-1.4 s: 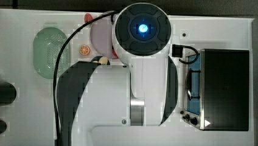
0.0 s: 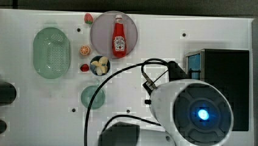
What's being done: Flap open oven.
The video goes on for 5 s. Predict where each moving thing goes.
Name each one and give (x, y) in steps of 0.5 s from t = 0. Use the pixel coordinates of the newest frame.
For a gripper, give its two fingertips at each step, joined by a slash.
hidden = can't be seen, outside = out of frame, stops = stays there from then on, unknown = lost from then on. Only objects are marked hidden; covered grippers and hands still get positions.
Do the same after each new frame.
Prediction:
blue oven door with black handle: (193, 84) (193, 84) (193, 84) (193, 84) (193, 84) (193, 84) (187, 84) (178, 84) (173, 83) (171, 83) (171, 83)
gripper: (161, 103)/(155, 95) (186, 96)/(178, 92) (208, 93)/(201, 91) (205, 91)/(199, 89) (200, 89)/(193, 88) (200, 88)/(193, 88) (189, 85)/(182, 86) (169, 83)/(164, 84) (159, 85)/(154, 85) (156, 86)/(151, 86) (148, 76)/(143, 73)

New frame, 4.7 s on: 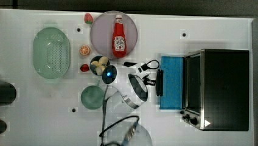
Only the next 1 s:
gripper: (152, 83)/(148, 82) (147, 72)/(142, 68) (142, 83)/(137, 77)

